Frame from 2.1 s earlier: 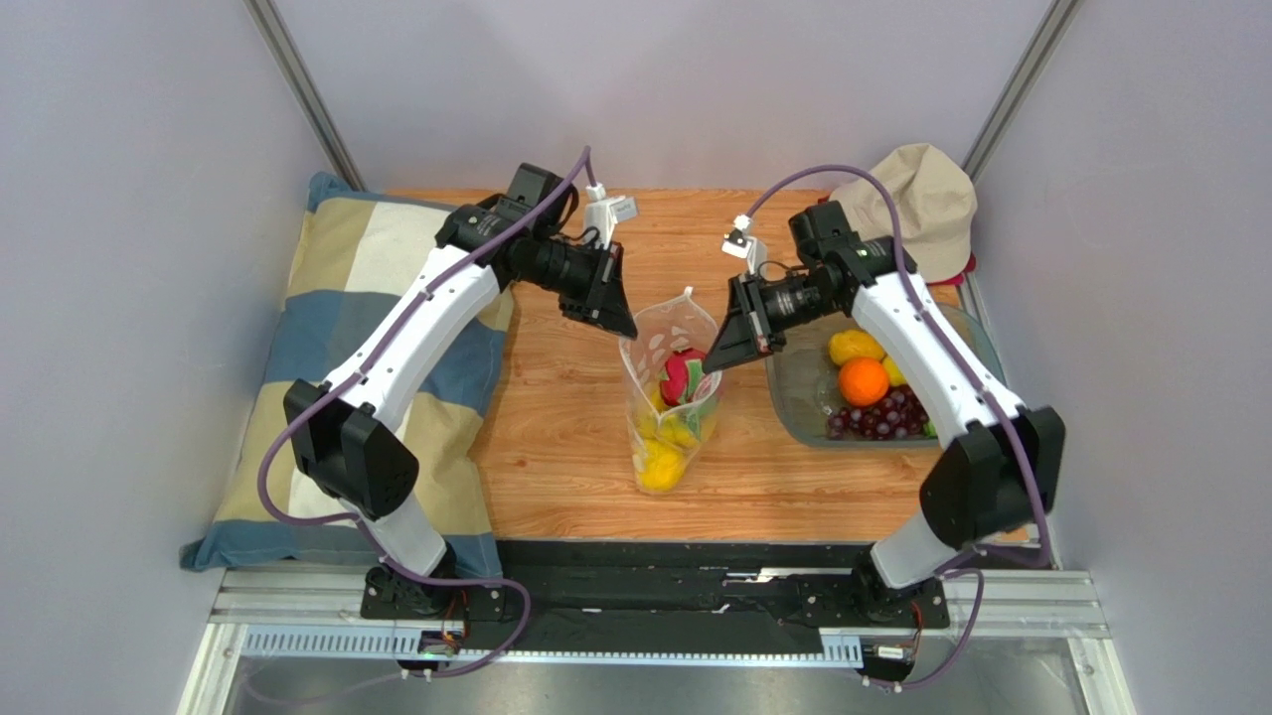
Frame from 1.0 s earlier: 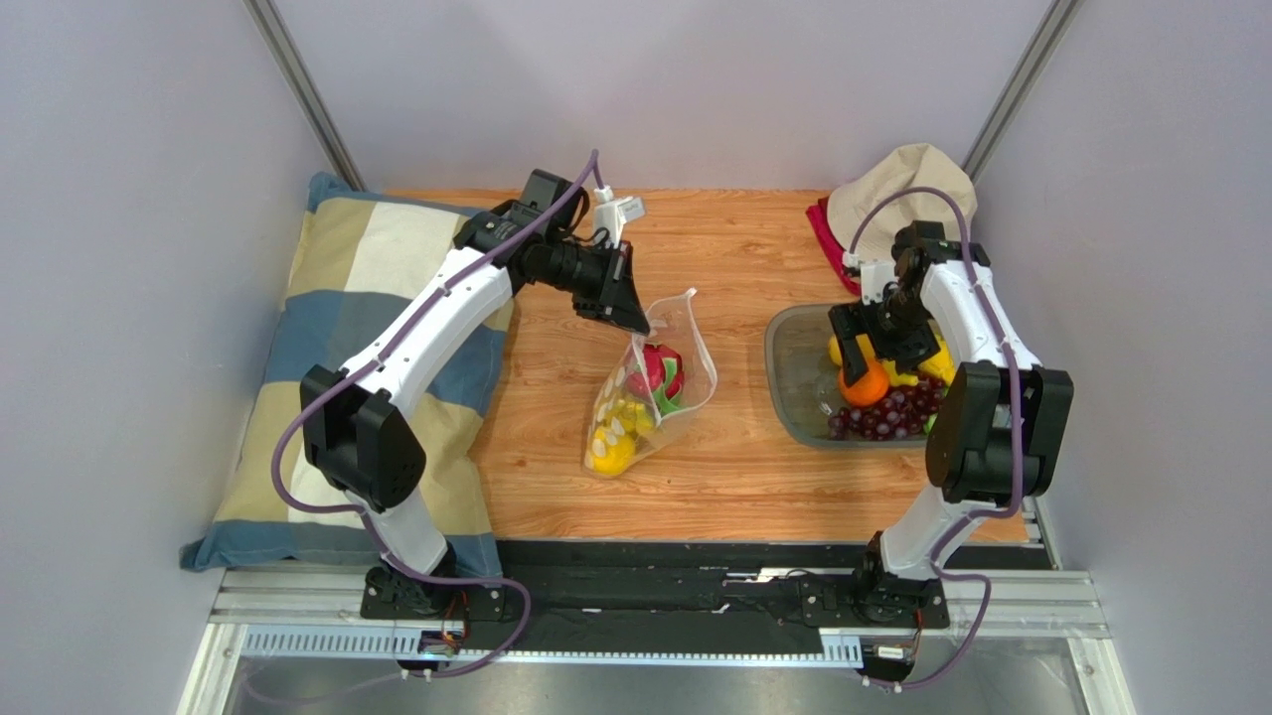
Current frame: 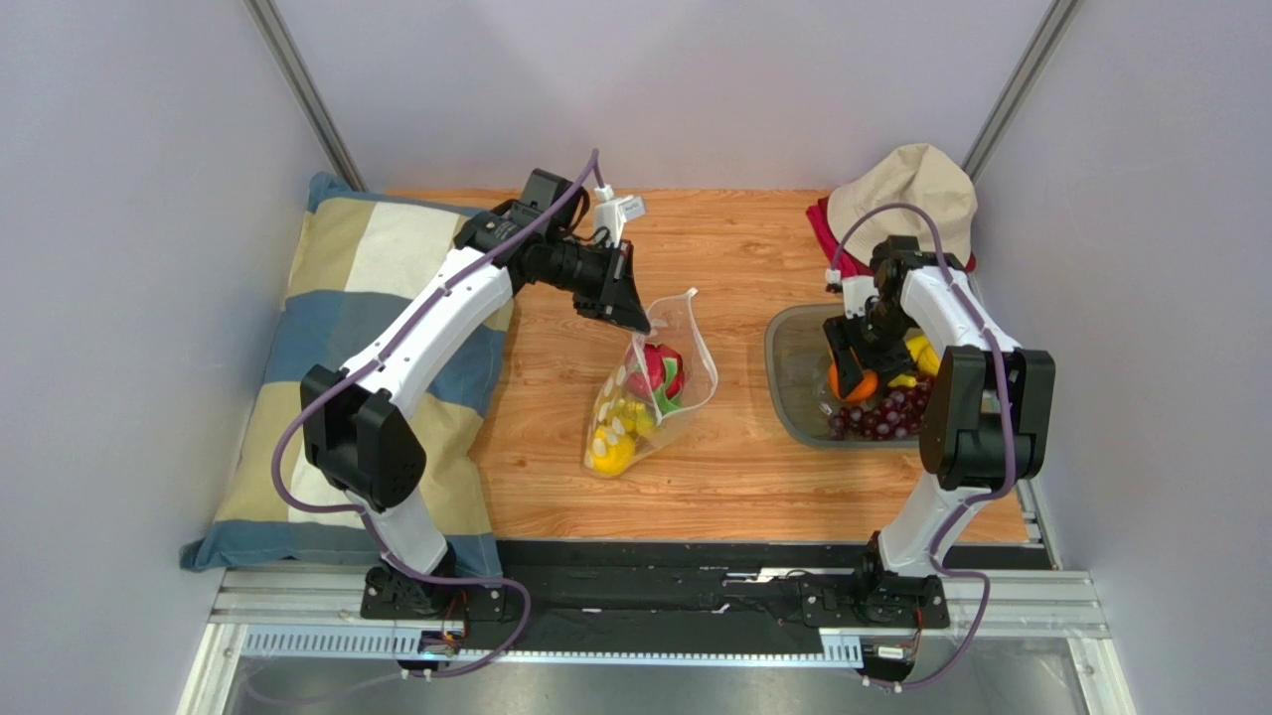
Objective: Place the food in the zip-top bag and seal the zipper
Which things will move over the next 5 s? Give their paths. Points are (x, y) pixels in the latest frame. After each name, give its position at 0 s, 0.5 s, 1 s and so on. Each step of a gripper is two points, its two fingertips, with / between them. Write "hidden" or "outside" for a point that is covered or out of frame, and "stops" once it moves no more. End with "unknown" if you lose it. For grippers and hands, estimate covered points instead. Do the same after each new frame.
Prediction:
orange: (853, 379) (821, 308) (693, 339) (649, 413) (638, 419) stops
yellow-orange mango: (855, 350) (855, 350) (855, 350) (855, 350) (855, 350) (855, 350) (850, 353) (834, 362) (816, 371) (812, 382) (809, 385)
robot's right gripper: (845, 394)/(872, 386) (818, 332)/(843, 323) (703, 369)/(715, 344) (678, 407)/(695, 364) (792, 343)/(832, 328) (832, 376)/(869, 347) (831, 366)/(863, 331) (832, 381)/(846, 365) (833, 347)/(840, 339) (805, 378)/(837, 352) (795, 389)/(823, 370)

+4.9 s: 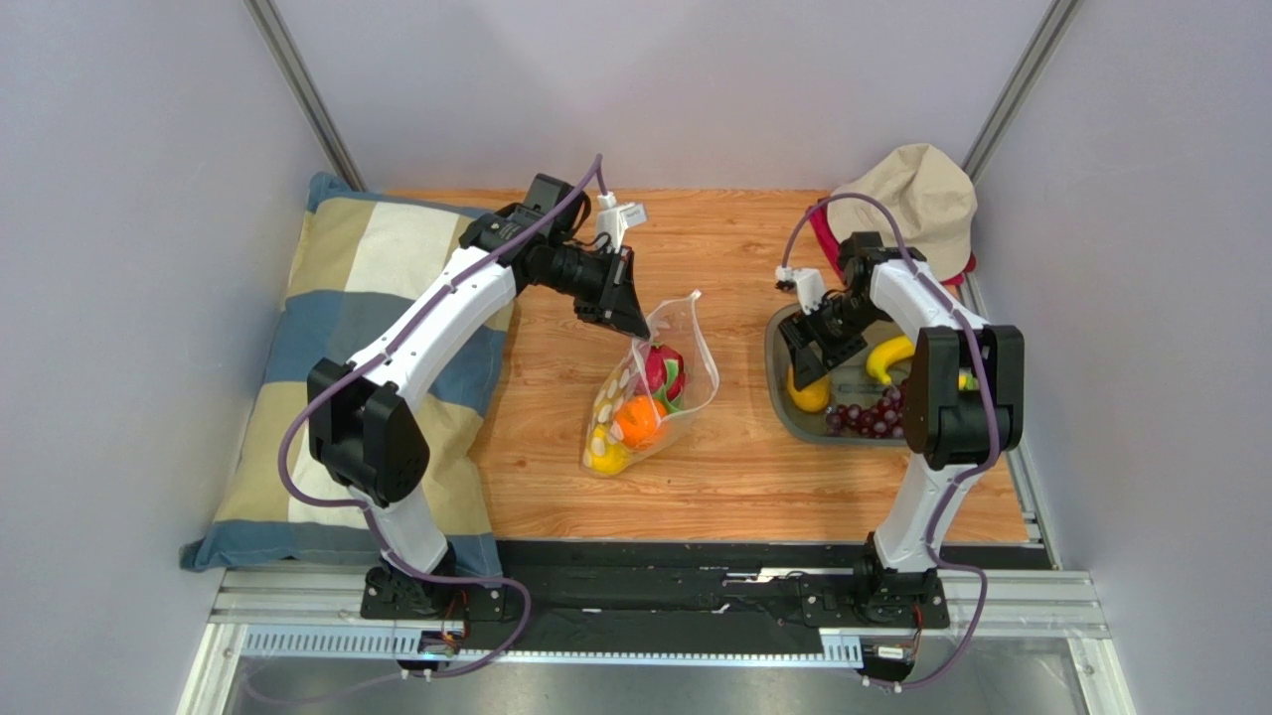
yellow-orange mango: (809, 385) (810, 386) (789, 355) (729, 280) (677, 352) (680, 372) stops
dark purple plum: hidden hidden hidden hidden hidden hidden (962, 421) hidden hidden (880, 308) (760, 354)
robot's right gripper: (797, 387)/(822, 370) (793, 394)/(823, 380) (802, 374)/(827, 363) (715, 303)/(733, 276) (668, 366)/(690, 328) (724, 308)/(763, 274) (891, 382)/(942, 371) (946, 424)/(995, 411) (946, 428)/(975, 421) (920, 350)/(943, 345) (698, 354)/(708, 338)

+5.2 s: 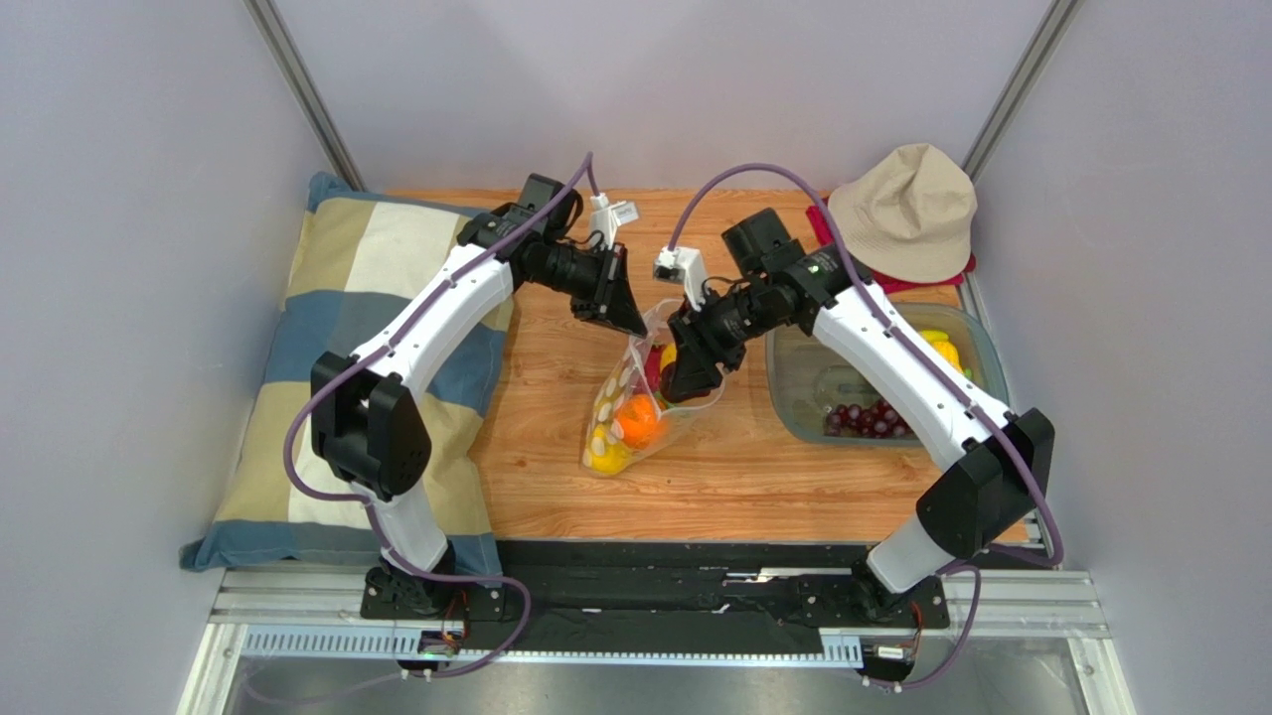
clear dotted zip-top bag: (654, 391) (654, 391) (650, 391) (640, 392) (643, 414) stops
orange: (638, 419) (638, 419) (633, 419) (611, 421) (605, 429) stops
dark purple plum: (682, 383) (687, 397) (678, 397) (645, 395) stops
red and green dragon fruit: (664, 379) (663, 379) (660, 383) (655, 403) (672, 428) stops
robot's left gripper: (646, 332)/(646, 332) (645, 332)/(645, 332) (643, 333)/(643, 333) (640, 327)/(640, 327) (649, 357)/(649, 357) (650, 354)/(650, 354) (650, 353)/(650, 353) (651, 353)/(651, 353) (651, 353)/(651, 353) (646, 352)/(646, 352) (649, 294)/(654, 312)
robot's right gripper: (673, 390)/(682, 374) (682, 370)/(705, 337) (705, 387)/(707, 387) (647, 392)/(647, 392) (634, 411)/(658, 385) (729, 358)/(752, 306) (732, 378)/(735, 328) (720, 372)/(715, 335) (712, 357)/(709, 341) (712, 346)/(712, 346) (717, 348)/(717, 348)

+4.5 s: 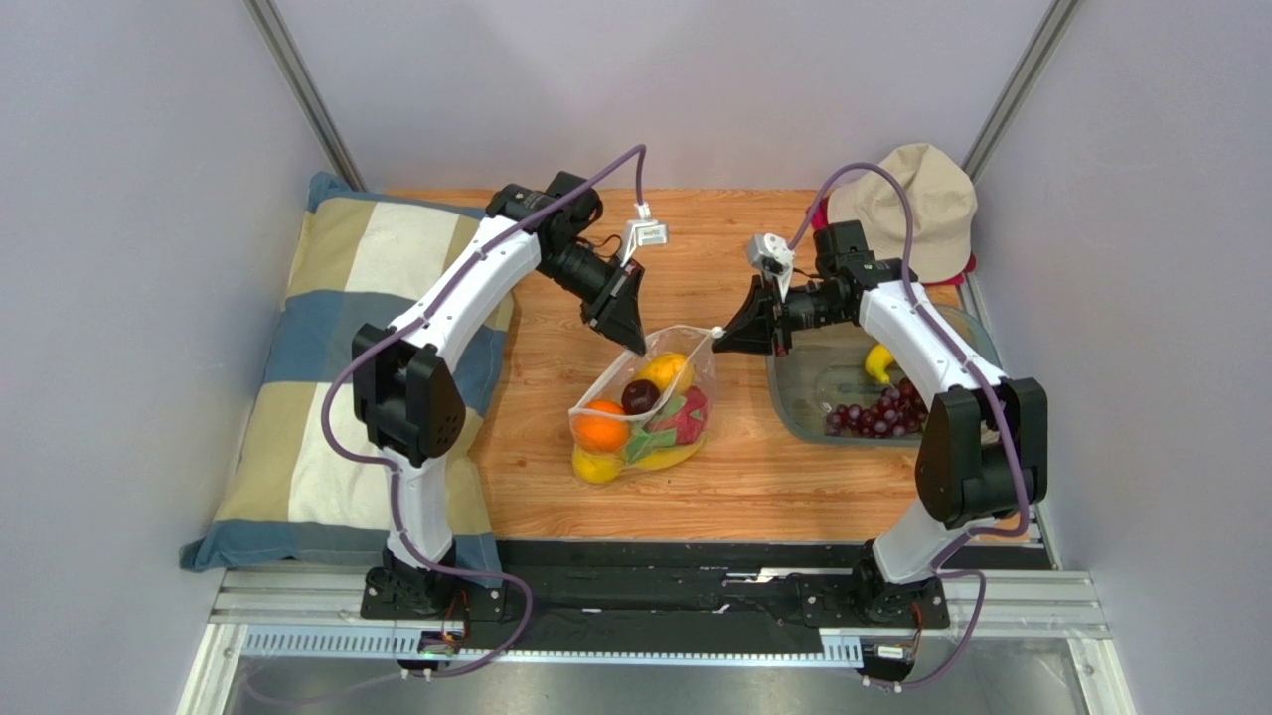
clear dotted zip-top bag: (644, 407) (646, 408) (648, 409) (648, 409) (648, 410) (649, 412) (651, 407) (656, 396) (658, 389) (650, 340) (643, 338)
orange: (602, 425) (608, 432) (612, 437) (612, 437) (613, 437) (615, 435) (611, 421) (610, 401) (609, 387) (601, 338) (594, 338)
yellow-orange mango: (666, 373) (668, 376) (670, 377) (670, 377) (672, 377) (678, 377) (685, 374) (689, 370) (688, 364) (680, 327) (667, 351)
dark purple plum: (640, 395) (643, 401) (646, 405) (646, 405) (646, 405) (647, 403) (646, 393) (645, 380) (644, 370) (637, 332) (626, 353)
red and green dragon fruit: (676, 419) (677, 419) (678, 419) (678, 419) (678, 419) (679, 418) (682, 414) (685, 410) (686, 405) (686, 348) (681, 335)
yellow lemon: (596, 461) (598, 462) (600, 463) (600, 463) (600, 463) (601, 462) (603, 451) (606, 431) (608, 421) hidden hidden
robot's left gripper: (645, 350)/(646, 351) (653, 296)/(658, 314) (703, 309)/(707, 330) (715, 318)/(719, 336) (722, 335)/(724, 342) (711, 344)/(711, 345) (681, 354)/(681, 356) (625, 375)/(626, 377) (566, 372)/(567, 374) (559, 279)/(560, 280) (556, 380)/(556, 381)
robot's right gripper: (713, 346)/(713, 346) (717, 349)/(717, 349) (717, 351)/(717, 351) (715, 351)/(715, 351) (715, 351)/(715, 351) (716, 351)/(716, 351) (728, 343)/(728, 343) (740, 343)/(740, 343) (749, 339)/(749, 339) (746, 270)/(746, 270) (717, 375)/(717, 375)

